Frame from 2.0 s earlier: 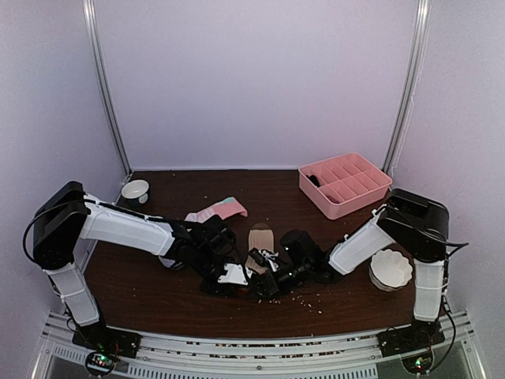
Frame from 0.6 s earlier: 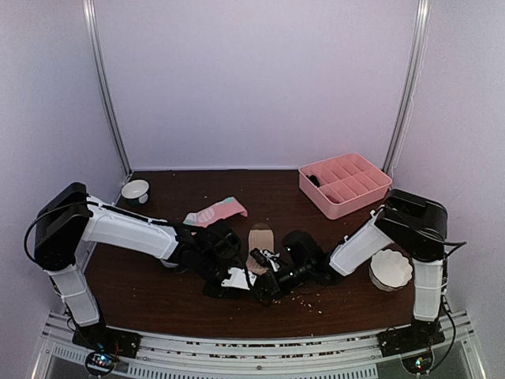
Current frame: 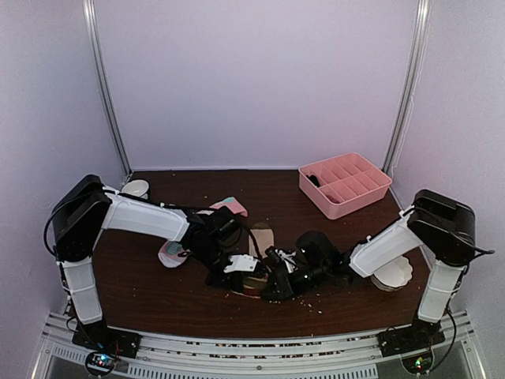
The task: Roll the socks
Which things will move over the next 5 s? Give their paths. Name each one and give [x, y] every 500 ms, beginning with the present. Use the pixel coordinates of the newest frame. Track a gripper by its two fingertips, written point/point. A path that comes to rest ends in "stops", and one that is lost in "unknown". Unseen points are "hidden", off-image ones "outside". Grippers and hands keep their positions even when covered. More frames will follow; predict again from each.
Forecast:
robot's left gripper: [241, 290]/[241, 291] [238, 294]/[238, 294] [237, 295]/[237, 295] [237, 295]/[237, 295] [237, 295]/[236, 295] [237, 294]/[236, 296] [231, 280]/[228, 289] [250, 257]/[250, 267] [251, 259]/[251, 268] [242, 252]/[243, 264] [234, 256]/[231, 268]
robot's right gripper: [261, 295]/[266, 294] [295, 254]/[321, 244] [297, 284]/[322, 262] [251, 312]/[258, 288] [243, 305]/[245, 292] [245, 299]/[246, 296] [248, 299]/[249, 298] [248, 303]/[248, 301] [248, 304]/[248, 303] [251, 303]/[252, 303] [253, 301]/[253, 301]

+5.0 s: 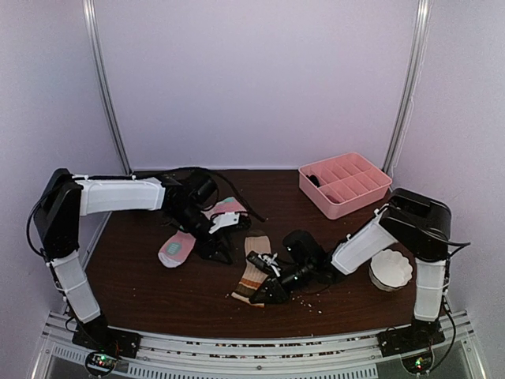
robot's left gripper: [234, 251]/[232, 264] [240, 295]/[234, 305] [243, 297]/[242, 299] [241, 295]/[240, 296] [233, 298]/[233, 299] [239, 299]/[239, 299] [241, 301]/[241, 301] [241, 301]/[240, 302] [241, 301]/[240, 302] [240, 301]/[240, 303] [234, 272]/[232, 289]
robot's right gripper: [253, 301]/[253, 301] [253, 301]/[254, 301] [253, 301]/[254, 301] [261, 293]/[265, 290] [283, 266]/[304, 253] [297, 271]/[318, 251] [271, 310]/[276, 290] [251, 312]/[252, 299] [252, 310]/[253, 298] [252, 304]/[253, 297] [252, 302]/[252, 299]

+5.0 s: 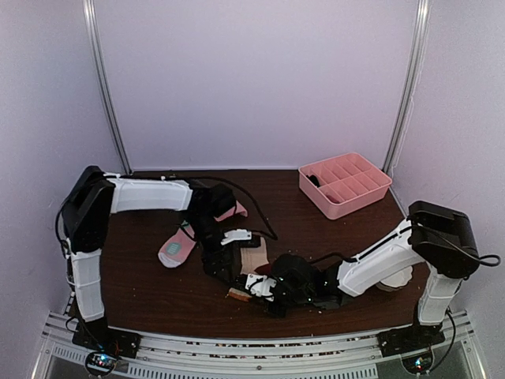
robot's left gripper: [233, 265]/[232, 284] [220, 216]/[224, 236] [236, 266]/[230, 285] [247, 286]/[244, 295] [248, 291]/[247, 294] [243, 289]/[242, 290] [237, 296]/[237, 296] [246, 297]/[246, 297] stops
robot's right gripper: [252, 301]/[252, 299] [256, 299]/[257, 298] [258, 298]/[258, 296] [259, 297]/[259, 296] [262, 299]/[262, 297] [278, 302]/[290, 281] [315, 247]/[343, 235] [278, 308]/[290, 279] [254, 309]/[256, 296] [253, 304]/[254, 293] [254, 301]/[255, 293]

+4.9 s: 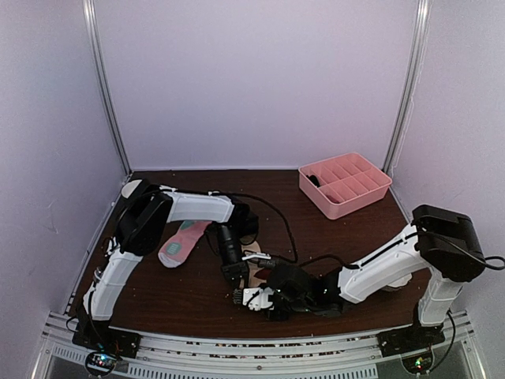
robot's left gripper: [243, 297]/[243, 297] [241, 281]/[241, 286] [235, 246]/[234, 264] [213, 225]/[218, 243] [236, 275]/[232, 288] [245, 280]/[243, 289] [248, 284]/[248, 285] [245, 280]/[245, 281] [240, 284]/[240, 284] [235, 287]/[235, 288] [236, 287]/[236, 288]
robot's right gripper: [254, 303]/[254, 293] [255, 295]/[256, 292] [257, 294]/[258, 292] [255, 293]/[256, 291] [256, 291]/[257, 290] [256, 290]/[256, 289] [259, 289]/[260, 288] [271, 290]/[276, 284] [286, 275]/[307, 263] [311, 252]/[338, 247] [274, 293]/[291, 270]

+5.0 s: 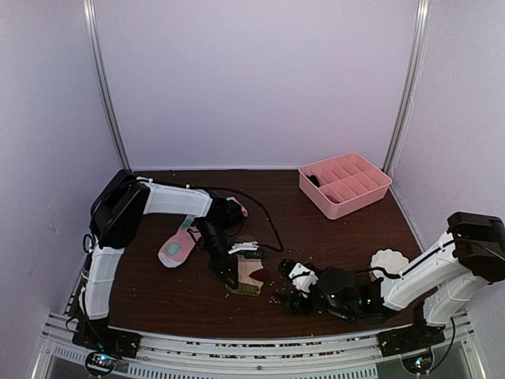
robot's left gripper: [236, 287]/[236, 288] [236, 287]/[236, 288] [236, 288]/[236, 289] [235, 288]/[235, 290] [235, 288]/[235, 289] [235, 288]/[235, 289] [234, 288]/[234, 289] [234, 273]/[234, 285] [205, 202]/[213, 222] [222, 273]/[216, 290] [239, 280]/[235, 291]
robot's right gripper: [274, 293]/[291, 270] [247, 298]/[251, 281] [249, 296]/[250, 285] [249, 297]/[251, 284] [245, 294]/[248, 278] [242, 298]/[243, 288] [245, 294]/[246, 286] [245, 293]/[245, 290] [245, 296]/[245, 293] [245, 290]/[246, 289] [247, 290]/[248, 289]

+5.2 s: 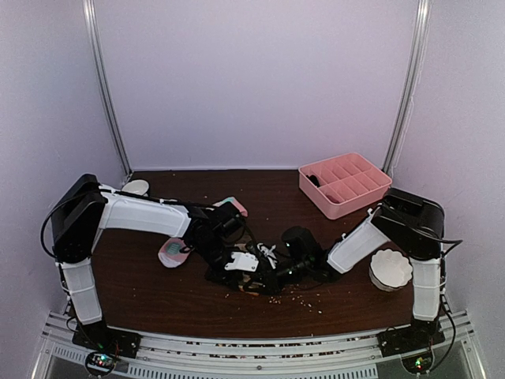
robot's left gripper: [241, 280]/[237, 289] [243, 285]/[243, 286] [240, 288]/[240, 289] [232, 292]/[232, 293] [238, 295]/[238, 296] [238, 296]/[238, 296] [238, 295]/[238, 296] [239, 293]/[239, 296] [228, 276]/[225, 287] [232, 271]/[229, 282] [233, 275]/[230, 285]
robot's right gripper: [247, 290]/[248, 289] [254, 290]/[255, 288] [267, 290]/[276, 282] [293, 260]/[318, 252] [292, 296]/[306, 280] [253, 310]/[257, 288] [254, 302]/[254, 289] [252, 298]/[252, 296] [251, 294]/[252, 293] [246, 292]/[247, 291] [247, 290]/[247, 290]

